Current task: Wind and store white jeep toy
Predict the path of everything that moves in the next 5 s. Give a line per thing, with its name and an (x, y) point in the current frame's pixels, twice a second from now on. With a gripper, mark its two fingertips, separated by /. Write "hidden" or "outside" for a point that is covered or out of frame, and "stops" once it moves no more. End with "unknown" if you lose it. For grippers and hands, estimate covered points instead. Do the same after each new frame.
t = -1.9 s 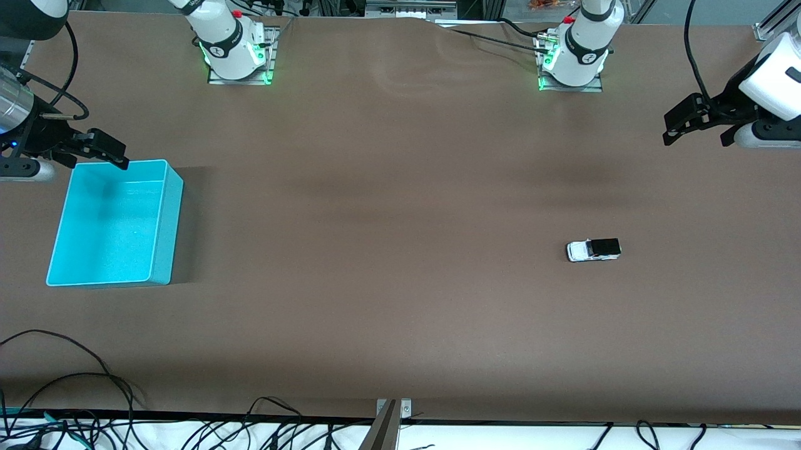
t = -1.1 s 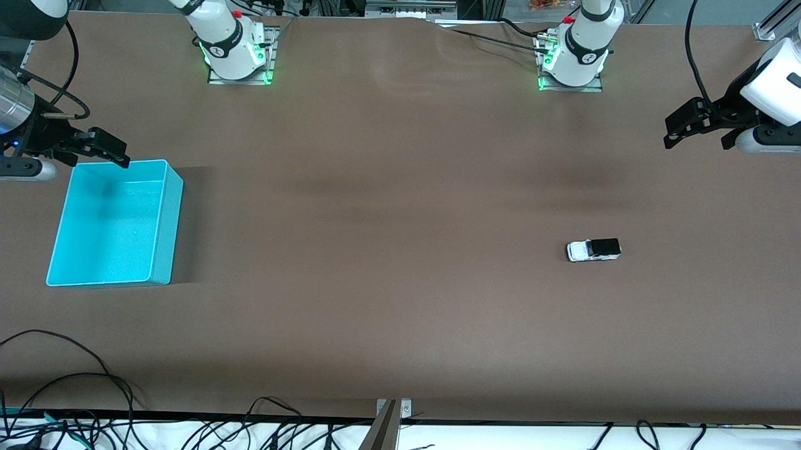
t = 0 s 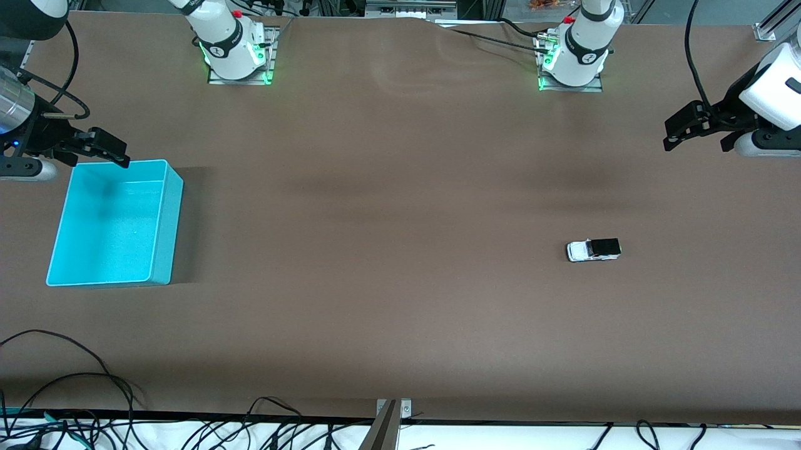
robot's left gripper: (668, 145)/(720, 145) (667, 145)/(720, 146) (666, 146)/(719, 147) (666, 146)/(719, 147) (666, 146)/(718, 147) (662, 146)/(715, 147) (654, 148)/(706, 150) (620, 169)/(667, 177) (637, 181)/(673, 211) (621, 211)/(640, 247) (608, 223)/(620, 259)

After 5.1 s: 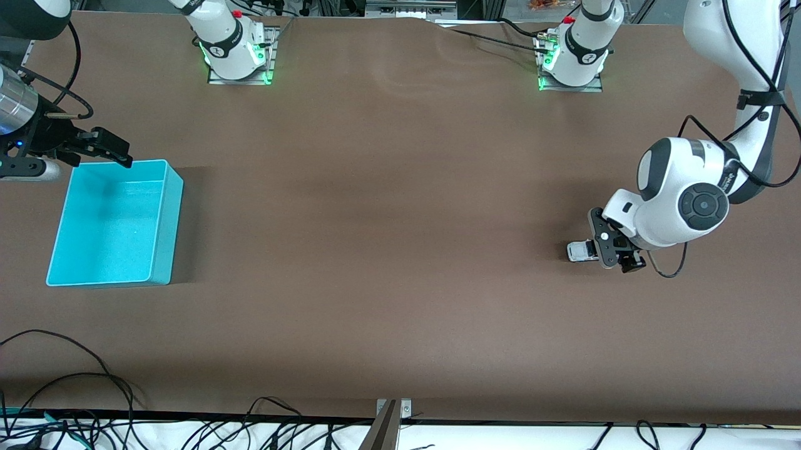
white jeep toy: (593, 250) (593, 250) (593, 250) (593, 250) (596, 250) (602, 249) (608, 249) (651, 247) (677, 244) (673, 244) (639, 245)
robot's left gripper: (607, 224)/(617, 259) (599, 230)/(604, 264) (597, 229)/(601, 261) (597, 232)/(601, 261) (596, 241)/(598, 258) (596, 241)/(598, 258) (611, 241)/(613, 258) (655, 240)/(657, 257) (682, 236)/(685, 253) (682, 230)/(686, 252) (689, 221)/(693, 254)

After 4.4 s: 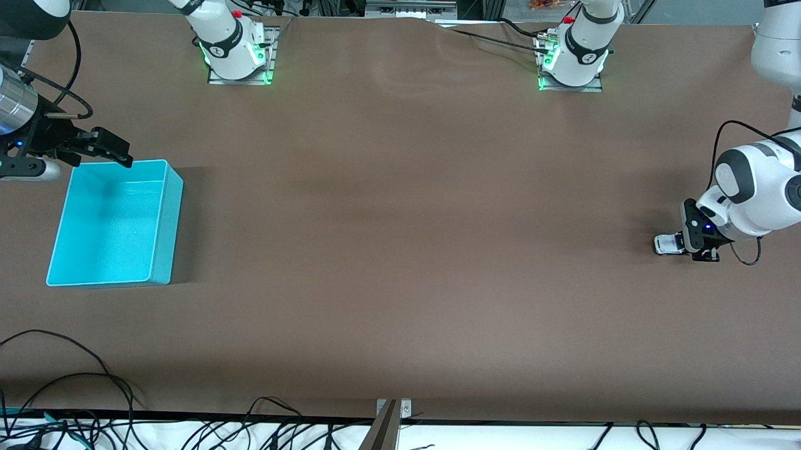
white jeep toy: (680, 244) (646, 245) (612, 245) (578, 246) (488, 251) (397, 255) (311, 261) (227, 267) (193, 270) stops
robot's left gripper: (684, 235)/(687, 252) (689, 222)/(693, 255) (671, 223)/(679, 257) (637, 216)/(651, 251) (605, 201)/(625, 235) (591, 192)/(623, 222) (599, 182)/(640, 206) (633, 193)/(678, 211) (629, 188)/(674, 205) (632, 188)/(678, 205) (636, 173)/(681, 185)
robot's right gripper: (80, 162)/(128, 163) (80, 162)/(128, 163) (80, 162)/(128, 163) (80, 162)/(128, 163) (80, 162)/(128, 163) (80, 162)/(128, 163) (81, 162)/(128, 163) (83, 162)/(131, 162) (97, 164)/(143, 162) (109, 193)/(150, 171) (146, 247)/(166, 211)

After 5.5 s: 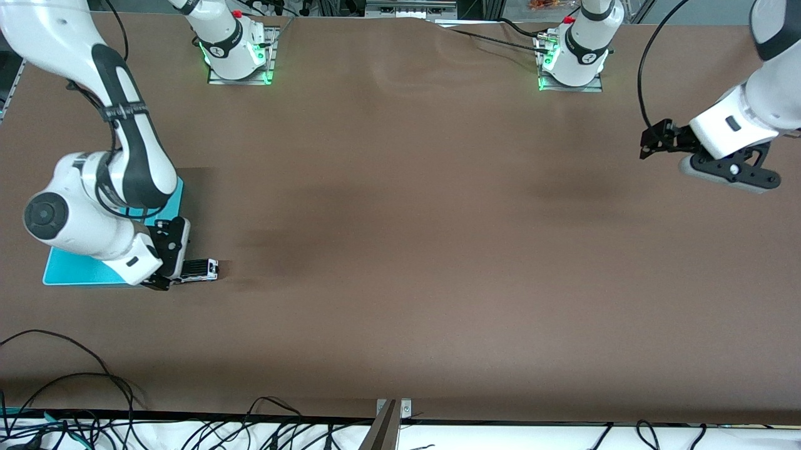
white jeep toy: (193, 270) (193, 270) (193, 270) (198, 273) (178, 270) (123, 246) (94, 221) (121, 209) (128, 206) stops
robot's left gripper: (644, 154)/(690, 166) (657, 148)/(706, 161) (655, 151)/(705, 165) (643, 149)/(693, 164) stops
robot's right gripper: (179, 278)/(186, 243) (189, 284)/(193, 251) (194, 278)/(196, 260) (200, 279)/(201, 262) (175, 277)/(177, 258) (115, 254)/(119, 234) (92, 229)/(94, 210) (122, 215)/(124, 198) (132, 211)/(134, 195) (129, 218)/(132, 186) (95, 225)/(100, 189)

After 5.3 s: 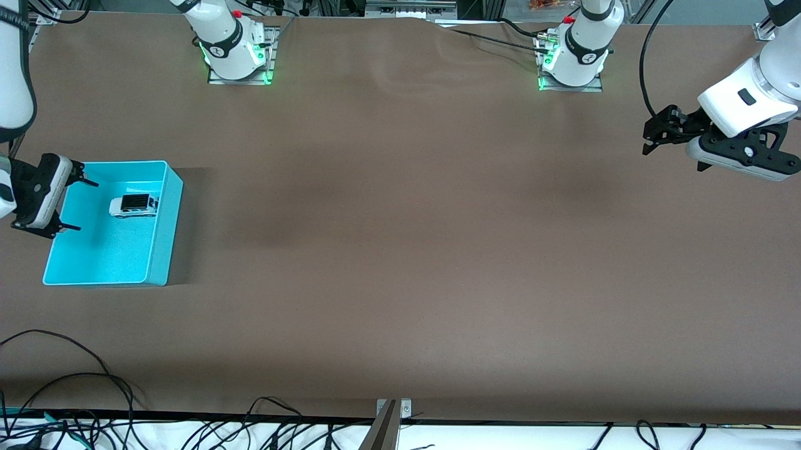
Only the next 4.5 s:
robot's right gripper: (78, 225)/(95, 186) (84, 199)/(125, 174) (81, 194)/(127, 181) (66, 186)/(115, 186) (55, 182)/(105, 185) (65, 145)/(113, 147) (81, 152)/(127, 153) (76, 160)/(122, 162) stops

